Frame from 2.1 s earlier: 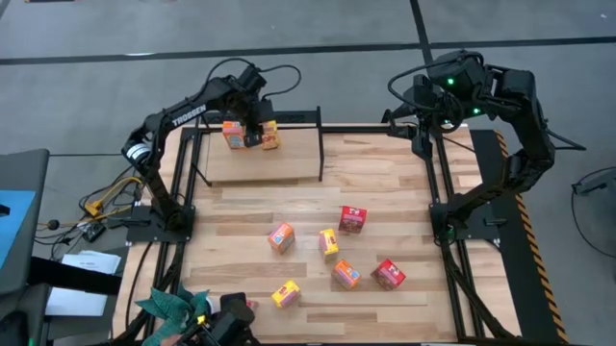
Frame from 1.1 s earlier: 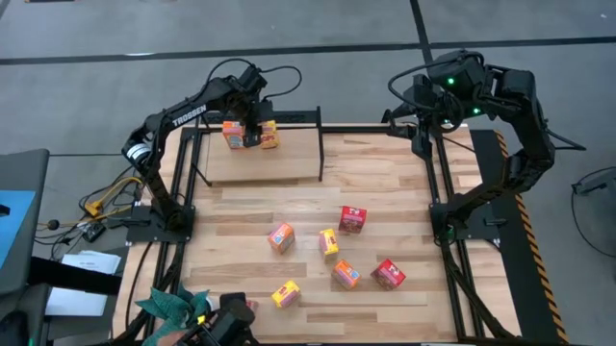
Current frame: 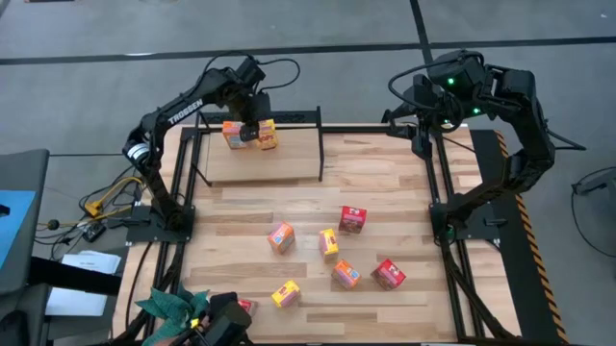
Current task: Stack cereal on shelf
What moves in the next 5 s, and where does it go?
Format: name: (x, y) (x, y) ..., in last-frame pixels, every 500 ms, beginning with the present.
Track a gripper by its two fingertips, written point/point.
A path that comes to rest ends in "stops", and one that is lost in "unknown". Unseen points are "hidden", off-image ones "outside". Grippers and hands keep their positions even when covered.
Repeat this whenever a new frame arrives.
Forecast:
red cereal box: (352, 220) (352, 220) (352, 220) (352, 220) (352, 220) (352, 220) (352, 220) (352, 219) (352, 218) (345, 203) (321, 161)
robot's left gripper: (256, 116)/(258, 130) (258, 109)/(262, 123) (309, 156)/(310, 174) (347, 176)/(344, 196) (357, 197)/(353, 216) (357, 204)/(353, 222) (354, 208)/(350, 226) (354, 206)/(352, 220) (353, 208)/(352, 217) (346, 195)/(345, 206) (317, 146)/(318, 157)

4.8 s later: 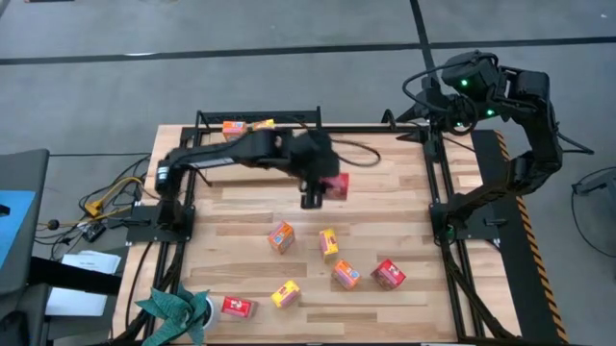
red cereal box: (335, 186) (301, 124) (300, 118) (303, 124) (303, 128) (303, 127) (302, 126) (302, 126) (300, 126) (298, 127) (296, 130)
robot's left gripper: (332, 172)/(331, 183) (294, 111)/(297, 122) (297, 107)/(299, 117) (299, 111)/(299, 120) (302, 117)/(302, 125) (299, 116)/(299, 124) (298, 117)/(299, 125) (299, 118)/(300, 124) (296, 114)/(297, 120) (297, 115)/(298, 125) (299, 116)/(300, 126)
robot's right gripper: (398, 139)/(398, 122) (398, 139)/(399, 122) (398, 139)/(399, 121) (398, 139)/(399, 121) (396, 136)/(397, 119) (395, 135)/(396, 117) (395, 134)/(395, 116) (394, 134)/(395, 116) (393, 127)/(395, 109) stops

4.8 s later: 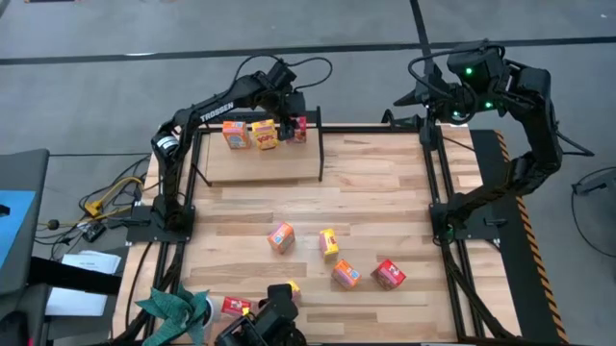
robot's left gripper: (299, 116)/(300, 126) (302, 116)/(303, 127) (303, 117)/(304, 128) (304, 117)/(305, 128) (304, 110)/(306, 124) (294, 107)/(295, 123) (259, 133)/(263, 148) (254, 141)/(263, 155) (261, 148)/(264, 152) (261, 144)/(261, 144) (257, 138)/(257, 138)

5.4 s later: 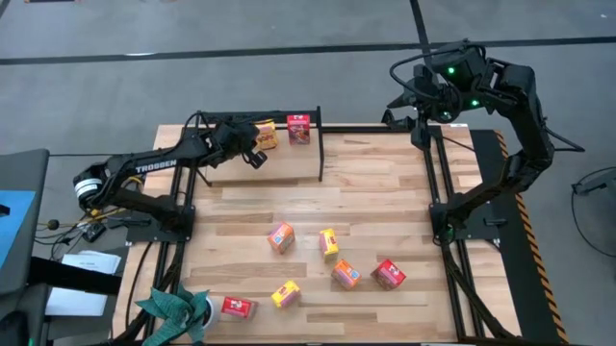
robot's left gripper: (256, 134)/(256, 134) (257, 136)/(257, 136) (257, 135)/(257, 135) (258, 132)/(258, 132) (257, 132)/(257, 132) (257, 132)/(257, 132) (266, 139)/(266, 139) (273, 161)/(273, 172) (315, 171)/(314, 190) (359, 188)/(353, 206) (382, 228)/(370, 244)
robot's right gripper: (388, 125)/(390, 107) (388, 125)/(390, 107) (388, 125)/(390, 107) (388, 125)/(390, 107) (388, 125)/(390, 107) (388, 125)/(390, 107) (388, 125)/(390, 108) (389, 126)/(391, 108) (393, 127)/(394, 109) (435, 114)/(439, 94) (441, 124)/(444, 105)

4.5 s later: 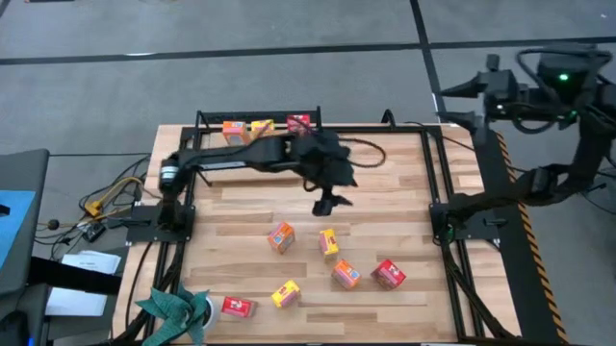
red cereal box: (388, 275) (388, 275) (388, 275) (388, 275) (388, 275) (388, 275) (388, 275) (387, 275) (387, 274) (388, 259) (382, 203)
robot's left gripper: (359, 188)/(353, 206) (382, 228)/(370, 244) (397, 254)/(384, 274) (404, 254)/(394, 275) (401, 256)/(391, 276) (396, 259)/(387, 278) (394, 258)/(385, 277) (392, 261)/(384, 276) (391, 262)/(385, 274) (394, 249)/(390, 261) (382, 191)/(384, 205)
robot's right gripper: (435, 114)/(439, 94) (441, 124)/(444, 105) (437, 124)/(440, 107) (452, 126)/(455, 109) (461, 127)/(464, 109) (460, 127)/(463, 109) (460, 127)/(463, 109) (460, 127)/(463, 109) (460, 127)/(463, 109) (461, 127)/(463, 109) (466, 128)/(469, 109)

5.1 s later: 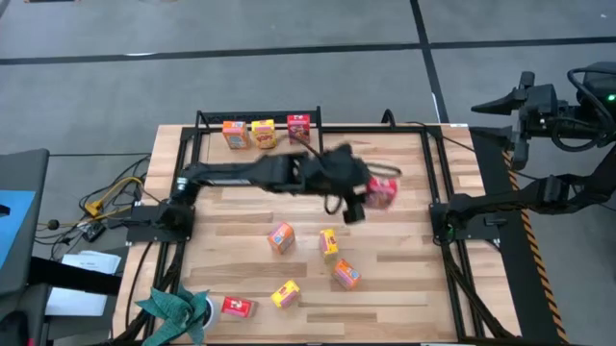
red cereal box: (380, 192) (345, 171) (310, 149) (298, 144) stops
robot's left gripper: (372, 175)/(375, 189) (301, 119)/(307, 131) (279, 117)/(285, 128) (297, 130)/(302, 141) (296, 130)/(300, 139) (292, 133)/(295, 142) stops
robot's right gripper: (467, 128)/(470, 109) (470, 129)/(473, 109) (469, 128)/(472, 109) (468, 126)/(471, 107) (468, 124)/(471, 106) (469, 112)/(475, 95) (471, 105)/(479, 90) (472, 100)/(481, 85) stops

